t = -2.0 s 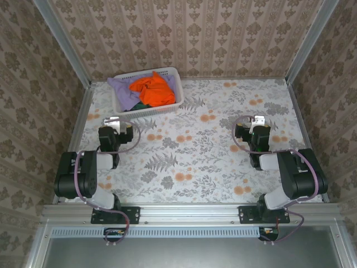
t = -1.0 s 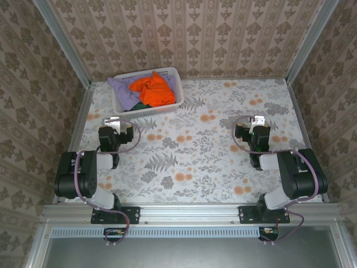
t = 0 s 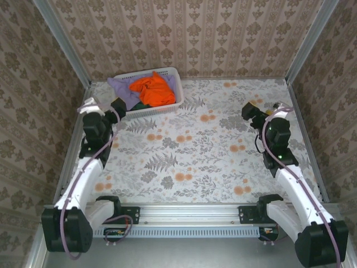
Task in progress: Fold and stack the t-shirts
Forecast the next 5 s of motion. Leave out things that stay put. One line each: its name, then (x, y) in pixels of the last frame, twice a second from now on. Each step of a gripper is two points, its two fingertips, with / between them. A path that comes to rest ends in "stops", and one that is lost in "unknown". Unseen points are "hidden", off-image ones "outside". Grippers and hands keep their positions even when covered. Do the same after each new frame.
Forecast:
orange t-shirt: (154, 90) (154, 90) (155, 90) (162, 86) (192, 101) (210, 121) (211, 134) (213, 145) stops
white plastic laundry basket: (147, 92) (147, 92) (147, 92) (147, 92) (147, 92) (146, 91) (143, 90) (136, 89) (113, 90) (108, 89) (108, 87)
purple t-shirt: (142, 91) (142, 91) (142, 91) (142, 91) (143, 90) (141, 89) (137, 88) (130, 88) (109, 88) (106, 86) (107, 85)
dark green t-shirt: (143, 104) (143, 104) (143, 104) (143, 104) (143, 104) (141, 104) (138, 103) (131, 103) (108, 102) (104, 100) (103, 98)
robot's left gripper: (101, 109)/(118, 99) (130, 93)/(143, 87) (148, 93)/(151, 92) (163, 67)/(163, 67) (193, 46)/(193, 46) (168, 87)/(183, 87) (177, 91)/(192, 93) (167, 102)/(170, 102) (140, 103)/(143, 104) (134, 101)/(136, 103) (148, 86)/(161, 97)
robot's right gripper: (249, 103)/(265, 112) (198, 131)/(212, 132) (198, 134)/(210, 134) (200, 133)/(210, 133) (210, 126)/(224, 126) (219, 126)/(236, 129) (221, 126)/(237, 131) (220, 128)/(234, 131) stops

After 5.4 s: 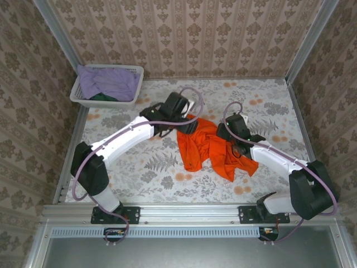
orange t-shirt: (213, 145) (213, 145) (213, 145) (213, 145) (210, 143) (210, 143) (208, 143) (195, 142) (185, 142) (188, 145) (190, 147)
robot's left gripper: (181, 119)/(194, 125) (186, 158)/(196, 159) (190, 155)/(197, 156) (194, 159)/(196, 160) (184, 151)/(194, 153) (183, 161)/(194, 161) (192, 162)/(192, 162) (166, 123)/(166, 123) (128, 103)/(128, 103) (121, 103)/(133, 95) (127, 141)/(134, 136)
robot's right gripper: (222, 128)/(236, 133) (222, 136)/(235, 141) (217, 169)/(229, 171) (222, 173)/(223, 173) (225, 158)/(226, 158) (227, 159)/(227, 159) (228, 159)/(229, 159) (234, 141)/(234, 141) (250, 120)/(251, 120) (228, 108)/(241, 110) (229, 150)/(241, 156)

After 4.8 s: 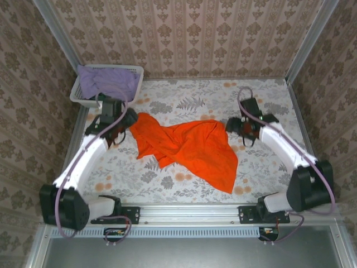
orange t-shirt: (190, 147) (190, 147) (190, 147) (190, 147) (190, 147) (190, 147) (187, 143) (177, 138) (171, 135) (177, 132) (185, 127)
robot's left gripper: (123, 121)/(132, 115) (132, 155)/(139, 150) (138, 156)/(144, 151) (136, 155)/(143, 151) (137, 158)/(143, 155) (140, 159)/(142, 159) (142, 144)/(142, 144) (112, 95)/(112, 95) (109, 72)/(109, 72) (134, 59)/(134, 59) (149, 72)/(165, 64)
robot's right gripper: (230, 128)/(245, 133) (223, 172)/(233, 176) (226, 184)/(234, 188) (229, 189)/(234, 191) (230, 189)/(231, 189) (228, 186)/(228, 186) (226, 168)/(227, 169) (248, 123)/(249, 124) (266, 107)/(266, 107) (260, 100)/(261, 100) (240, 81)/(257, 86)

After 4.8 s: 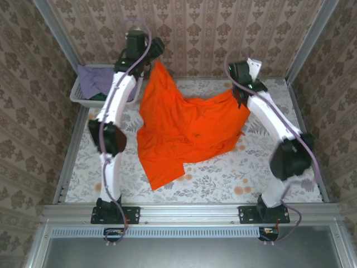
orange t-shirt: (185, 126) (186, 127) (187, 128) (187, 128) (187, 128) (187, 128) (188, 128) (191, 130) (194, 133) stops
robot's left gripper: (150, 51)/(160, 44) (156, 93)/(172, 89) (149, 152)/(159, 149) (145, 157)/(154, 154) (148, 159)/(155, 157) (147, 163)/(154, 161) (147, 162)/(152, 161) (147, 162)/(152, 161) (143, 163)/(150, 161) (148, 134)/(153, 132) (163, 104)/(163, 104)
robot's right gripper: (247, 81)/(253, 82) (245, 108)/(262, 116) (250, 139)/(258, 145) (249, 136)/(253, 140) (249, 134)/(252, 138) (248, 134)/(250, 136) (251, 133)/(251, 134) (258, 145)/(258, 146) (257, 170)/(263, 178) (250, 139)/(255, 144) (242, 109)/(246, 111)

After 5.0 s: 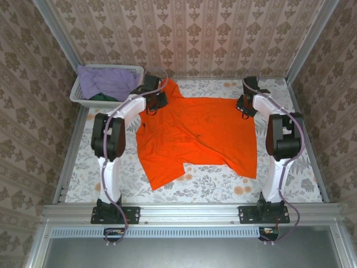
orange t-shirt: (194, 133) (195, 132) (198, 130) stops
robot's left gripper: (163, 104)/(163, 104) (171, 103)/(171, 103) (178, 97)/(178, 97) (176, 96)/(183, 93) (177, 85)/(192, 84) (151, 159)/(159, 158) (150, 183)/(159, 182) (152, 183)/(161, 182) (152, 182)/(161, 182) (152, 182)/(161, 182) (155, 179)/(163, 179)
robot's right gripper: (243, 109)/(246, 111) (247, 106)/(250, 107) (253, 98)/(256, 100) (251, 89)/(257, 95) (242, 92)/(254, 101) (260, 159)/(269, 170) (266, 167)/(272, 178) (264, 167)/(270, 178) (263, 161)/(268, 170) (264, 164)/(268, 171) (263, 160)/(266, 167)

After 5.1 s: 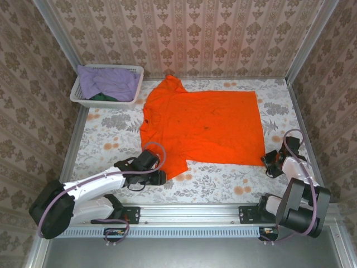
orange t-shirt: (200, 128) (200, 128) (200, 128) (200, 128) (200, 128) (200, 131) (200, 136) (199, 136) (200, 128) (200, 125) (200, 125)
robot's left gripper: (155, 179)/(163, 179) (155, 179)/(163, 179) (155, 177)/(164, 178) (155, 180)/(163, 182) (154, 183)/(160, 184) (158, 183)/(158, 183) (158, 189)/(158, 189) (154, 183)/(154, 183) (150, 136)/(150, 136) (151, 126)/(151, 126) (149, 118)/(151, 117)
robot's right gripper: (262, 161)/(265, 167) (264, 165)/(265, 166) (264, 164)/(264, 164) (264, 162)/(264, 162) (264, 161)/(264, 162) (264, 160)/(265, 161) (269, 160)/(269, 161) (268, 163)/(268, 163) (264, 142)/(265, 142) (259, 133)/(260, 133) (261, 131)/(261, 132)

